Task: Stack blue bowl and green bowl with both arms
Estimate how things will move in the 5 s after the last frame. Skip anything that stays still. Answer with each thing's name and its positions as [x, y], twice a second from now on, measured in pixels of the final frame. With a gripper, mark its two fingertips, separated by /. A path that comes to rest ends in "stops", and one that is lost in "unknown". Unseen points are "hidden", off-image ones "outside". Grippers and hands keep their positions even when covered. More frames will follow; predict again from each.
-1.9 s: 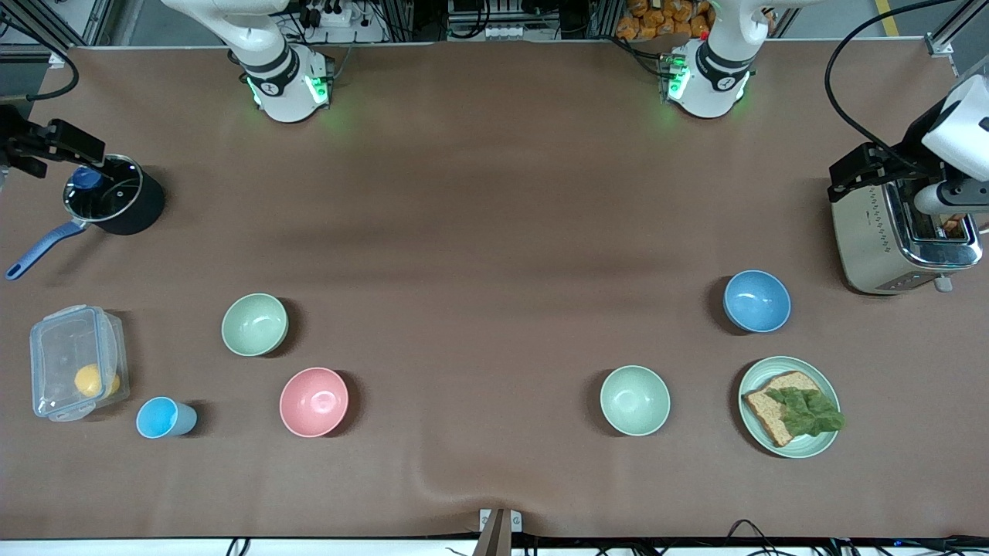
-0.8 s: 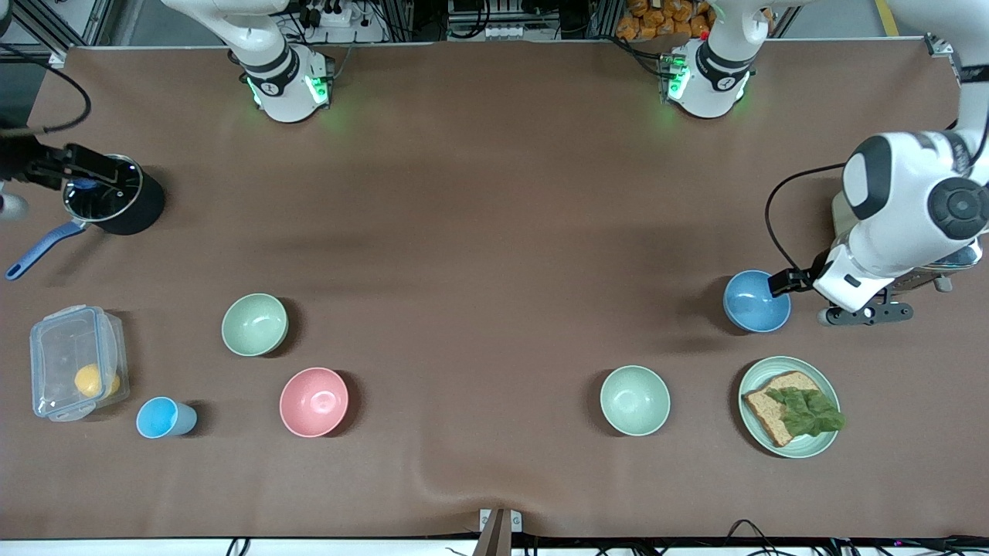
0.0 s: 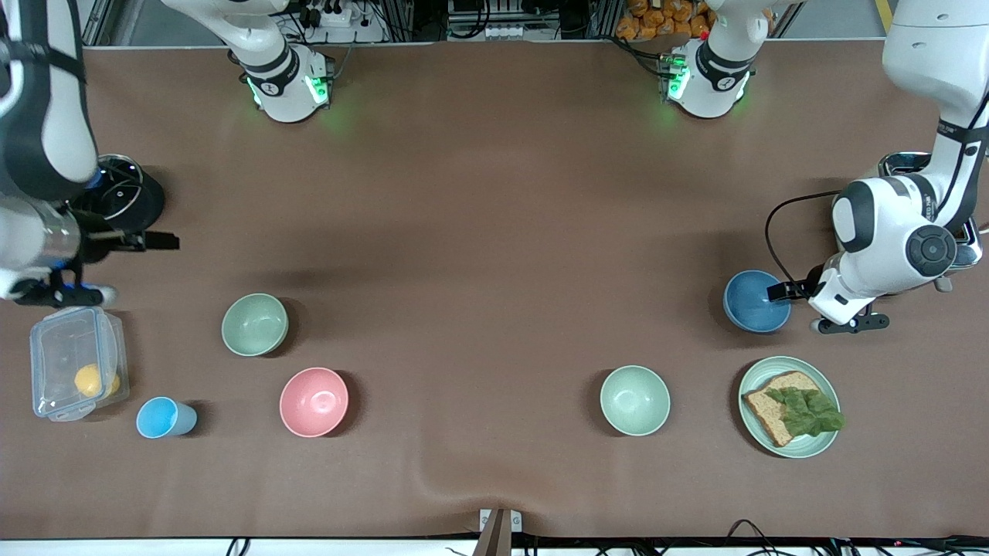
blue bowl: [757, 301] [757, 301] [754, 301] [741, 308] [706, 299] [669, 296] [646, 294] [637, 292] [632, 291] [628, 294] [615, 295]
green bowl: [255, 324] [255, 324] [255, 324] [258, 321] [274, 306] [291, 305] [348, 303] [432, 306] [500, 303] [515, 303] [515, 303]
robot's left gripper: [774, 298]/[815, 294] [777, 300]/[798, 297] [783, 302]/[785, 301] [772, 308]/[774, 308] [738, 297]/[740, 297] [700, 291]/[702, 291] [678, 289]/[680, 289] [672, 289]/[674, 288] [665, 287]/[667, 287] [663, 290]/[665, 289] [649, 289]/[651, 289]
robot's right gripper: [127, 243]/[176, 244] [172, 279]/[215, 280] [213, 294]/[252, 296] [235, 298]/[260, 300] [251, 303]/[253, 303] [261, 300]/[263, 300] [324, 294]/[326, 294] [417, 292]/[419, 294] [482, 285]/[484, 286] [500, 282]/[506, 288] [485, 281]/[500, 314]

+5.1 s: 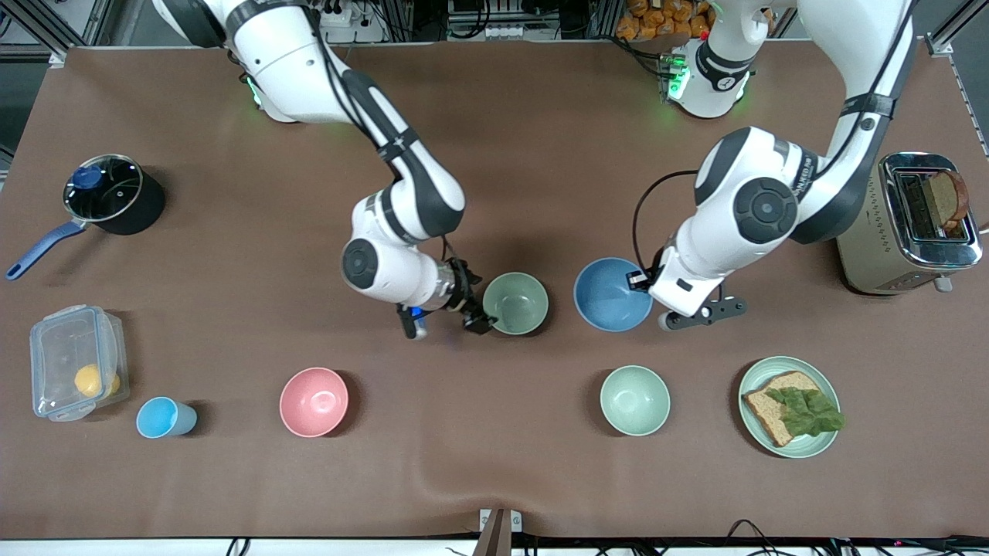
blue bowl: [613, 295] [581, 293] [538, 289] [527, 293] [521, 298] [516, 301] stops
robot's left gripper: [644, 289]/[646, 288] [613, 283]/[615, 282] [565, 280]/[566, 280] [547, 285]/[549, 285] [544, 291]/[546, 291] [545, 292]/[546, 292] [543, 295]/[545, 294] [543, 295]/[544, 295] [542, 295]/[545, 293] [528, 303]/[559, 291] [573, 313]/[615, 295]
robot's right gripper: [479, 283]/[493, 320] [461, 296]/[470, 336] [459, 301]/[468, 340] [467, 303]/[475, 341] [463, 304]/[472, 342] [463, 304]/[473, 342] [466, 301]/[476, 339] [468, 302]/[478, 340] [473, 299]/[483, 336] [472, 301]/[482, 338] [444, 301]/[463, 337]

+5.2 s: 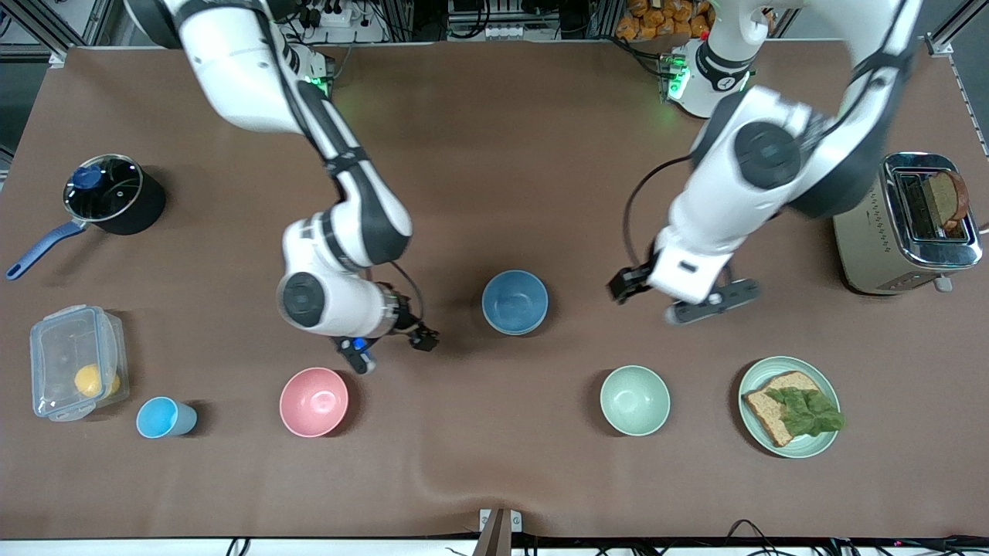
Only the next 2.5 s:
robot's left gripper: [620, 301]/[667, 285] [758, 236]/[817, 226] [807, 225]/[870, 218] [812, 218]/[875, 210] [815, 208]/[878, 200] unknown
robot's right gripper: [410, 303]/[437, 335] [284, 307]/[322, 322] [129, 247]/[176, 248] [73, 207]/[128, 206] [48, 194]/[107, 193] unknown

